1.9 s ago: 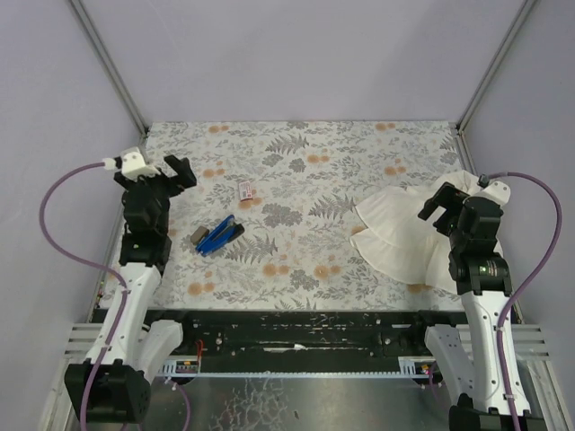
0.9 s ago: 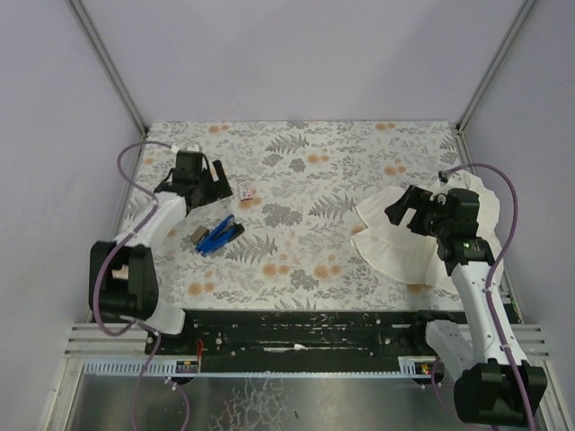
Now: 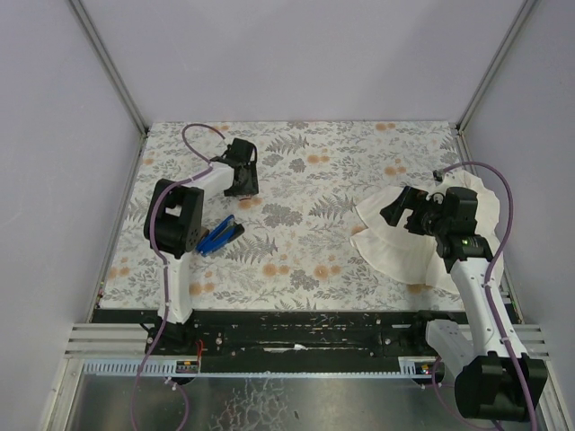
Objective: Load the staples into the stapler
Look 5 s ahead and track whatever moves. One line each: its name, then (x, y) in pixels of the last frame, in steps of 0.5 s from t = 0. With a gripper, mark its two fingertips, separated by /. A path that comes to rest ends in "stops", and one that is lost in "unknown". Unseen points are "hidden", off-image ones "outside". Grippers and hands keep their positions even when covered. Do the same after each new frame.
red and white staple box: (245, 190) (253, 199) (289, 238) (305, 252) (305, 252) (305, 252) (305, 252) (305, 252) (305, 252) (306, 253) (313, 262)
robot's left gripper: (233, 194)/(248, 192) (246, 196)/(257, 197) (289, 244)/(300, 254) (279, 256)/(298, 261) (296, 267)/(310, 262) (292, 266)/(305, 259) (294, 262)/(304, 257) (292, 259)/(301, 255) (294, 257)/(299, 254) (278, 249)/(297, 249) (292, 255)/(312, 265)
robot's right gripper: (382, 211)/(407, 217) (378, 213)/(402, 219) (355, 227)/(378, 230) (345, 247)/(357, 249) (328, 237)/(335, 238) (318, 240)/(322, 241) (317, 243)/(319, 243) (315, 244)/(317, 245) (313, 245)/(314, 246) (316, 246)/(316, 246) (321, 254)/(321, 254)

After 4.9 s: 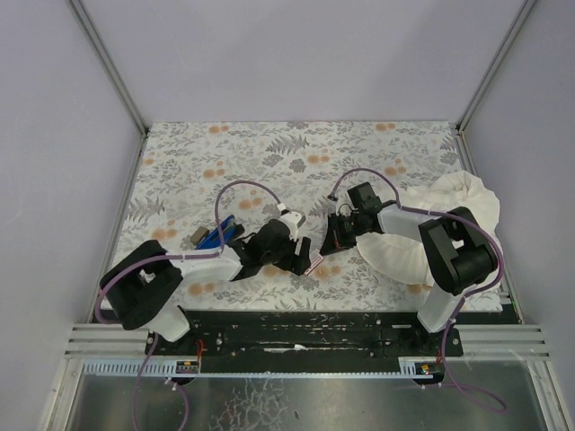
blue stapler: (219, 235) (219, 235) (219, 235) (219, 235) (219, 235) (219, 235) (219, 235) (219, 235) (220, 236) (228, 238) (240, 239)
robot's left gripper: (290, 254)/(310, 263) (307, 256)/(322, 266) (308, 259)/(318, 267) (307, 260)/(316, 266) (303, 261)/(312, 268) (287, 252)/(307, 265) (212, 199)/(235, 197) (210, 219)/(226, 220) (216, 218)/(227, 219) (223, 222)/(227, 222) (239, 221)/(240, 221)
robot's right gripper: (321, 254)/(321, 254) (323, 255)/(323, 255) (325, 253)/(325, 253) (326, 250)/(326, 250) (334, 244)/(334, 244) (329, 241)/(341, 241) (337, 224)/(355, 222) (342, 231)/(361, 229) (343, 234)/(360, 232) (343, 235)/(360, 234) (333, 239)/(352, 238)

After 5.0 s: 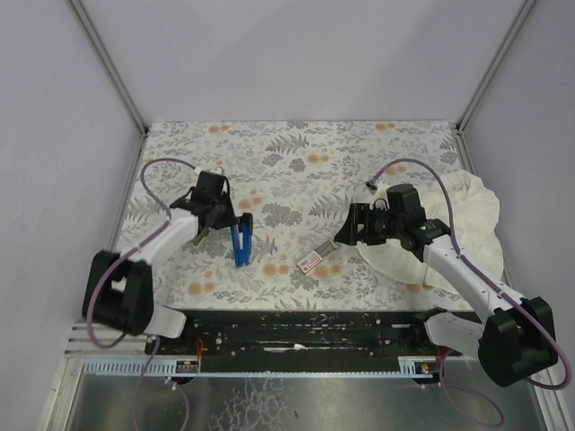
blue stapler: (242, 239) (288, 264) (292, 262) (296, 257) (302, 250) (312, 241) (321, 233) (304, 251) (292, 262) (286, 256) (270, 238)
robot's left gripper: (236, 222)/(238, 221) (283, 243)/(284, 242) (288, 240)/(290, 239) (276, 235)/(277, 235) (268, 246)/(273, 241) (253, 248)/(265, 236) (237, 263)/(257, 250) (270, 218)/(285, 229) (306, 244)/(312, 257) (307, 247)/(309, 251) (275, 218)/(281, 220)
robot's right gripper: (335, 239)/(354, 238) (296, 245)/(313, 239) (290, 250)/(299, 247) (301, 240)/(308, 237) (314, 232)/(321, 229) (319, 225)/(326, 222) (337, 205)/(345, 203) (316, 220)/(323, 216) (306, 226)/(308, 220) (305, 229)/(312, 214) (317, 226)/(335, 212)

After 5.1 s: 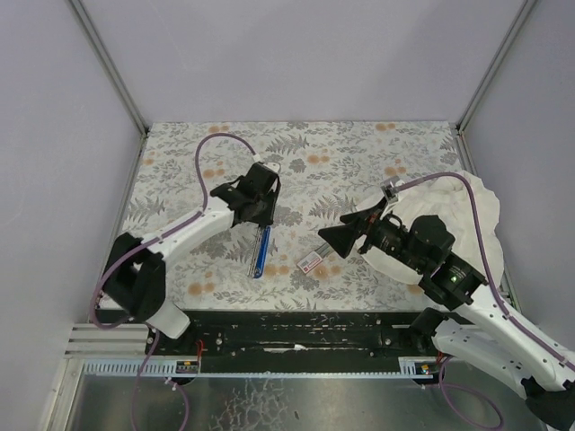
blue stapler: (264, 232) (273, 223) stops
small brown stapler: hidden hidden hidden (199, 235) (199, 235) (201, 236) (216, 237) (257, 238) (284, 239) stops
robot's left gripper: (265, 217)/(271, 218) (272, 210)/(278, 212) (268, 205)/(288, 213) (203, 217)/(232, 217) (190, 231)/(206, 229) (194, 237)/(203, 236) (218, 229)/(224, 227) (270, 244)/(275, 240) (285, 243)/(289, 239) (284, 245)/(288, 241) (288, 242)/(292, 238)
robot's right gripper: (320, 229)/(340, 216) (322, 232)/(343, 220) (321, 235)/(343, 223) (322, 236)/(343, 224) (323, 241)/(343, 229) (323, 241)/(344, 229) (316, 245)/(337, 234) (289, 263)/(308, 252) (279, 263)/(293, 254) (285, 253)/(292, 249) (292, 251)/(298, 246)

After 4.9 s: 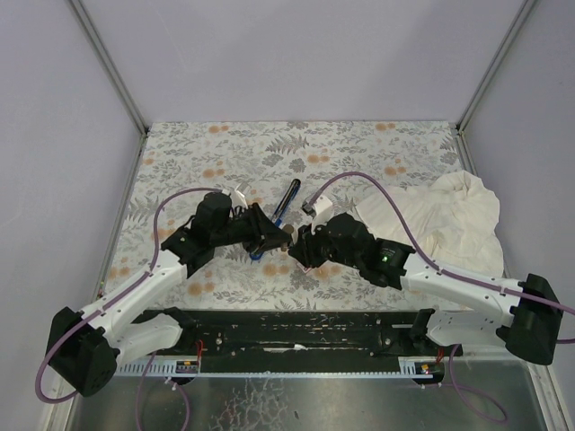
small brown stapler: (287, 236) (278, 235) (278, 238) (278, 240) (276, 244) (275, 248) (275, 245) (287, 233) (289, 231) (291, 230) (303, 226)
robot's left gripper: (287, 241)/(291, 238) (277, 240)/(281, 236) (275, 243)/(279, 239) (276, 244)/(280, 241) (275, 246)/(279, 243) (275, 256)/(279, 254) (275, 252)/(279, 249) (285, 241)/(288, 239) (287, 238)/(288, 236) (288, 234)/(289, 232) (264, 230)/(283, 225)
robot's right gripper: (290, 250)/(296, 246) (304, 250)/(304, 250) (300, 257)/(308, 251) (284, 263)/(298, 251) (284, 254)/(300, 242) (292, 233)/(310, 222) (290, 229)/(311, 218) (293, 232)/(313, 228) (280, 224)/(289, 223) (279, 220)/(282, 220) (298, 216)/(305, 215)

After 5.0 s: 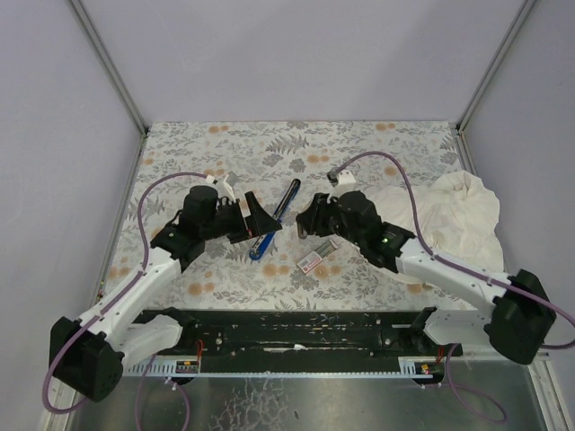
small brown stapler: (303, 226) (303, 221) (304, 222) (304, 223) (304, 223) hidden (300, 208) (300, 208) (300, 208) (300, 208) hidden
robot's left gripper: (261, 232)/(282, 226) (248, 240)/(274, 234) (249, 247)/(275, 242) (261, 246)/(285, 244) (280, 253)/(304, 255) (316, 235)/(324, 238) (321, 241)/(326, 244) (321, 246)/(324, 248) (320, 250)/(323, 251) (320, 253)/(320, 253) (319, 247)/(320, 247)
robot's right gripper: (299, 217)/(307, 215) (298, 211)/(306, 208) (297, 216)/(305, 213) (295, 219)/(310, 214) (308, 212)/(330, 207) (340, 226)/(363, 226) (345, 235)/(368, 236) (345, 236)/(368, 237) (345, 236)/(367, 238) (346, 237)/(368, 239) (341, 240)/(363, 243)

